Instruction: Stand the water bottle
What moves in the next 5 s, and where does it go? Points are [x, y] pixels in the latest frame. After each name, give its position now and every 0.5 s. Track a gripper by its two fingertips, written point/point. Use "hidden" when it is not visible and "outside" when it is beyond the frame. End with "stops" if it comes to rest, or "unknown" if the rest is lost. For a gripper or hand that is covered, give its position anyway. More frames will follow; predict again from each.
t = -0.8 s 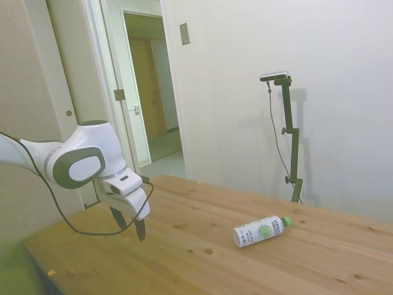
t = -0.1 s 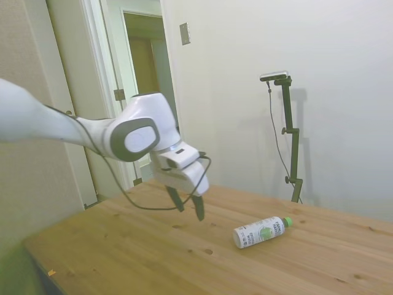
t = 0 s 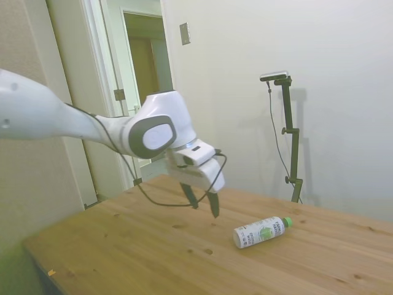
white water bottle with green cap: [262, 232] [262, 232] [262, 232] [262, 232] [261, 232] [260, 233] [258, 234] [258, 219] [253, 199] [241, 195] [238, 198]
gripper: [214, 214]/[195, 206] [256, 203]/[237, 197] [285, 209]/[267, 201] [293, 221]/[276, 212] [294, 229]/[277, 220] [293, 230]/[278, 222] [287, 230]/[279, 225] [282, 218]/[278, 215] [272, 176]/[268, 174] [250, 173]/[248, 172] [248, 169]/[246, 168]

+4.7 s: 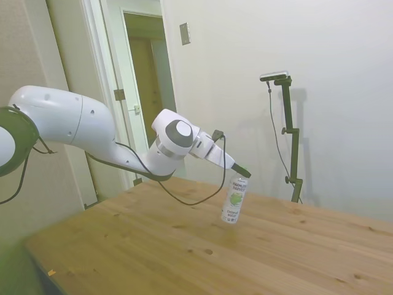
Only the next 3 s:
white water bottle with green cap: [235, 198] [241, 198] [246, 198] [247, 199] [245, 200] stops
gripper: [247, 174]/[245, 172] [247, 171]/[246, 169] [253, 175]/[252, 173] [254, 177]/[253, 175] [255, 180]/[252, 176] [249, 173]/[243, 165] [219, 180]/[210, 173]

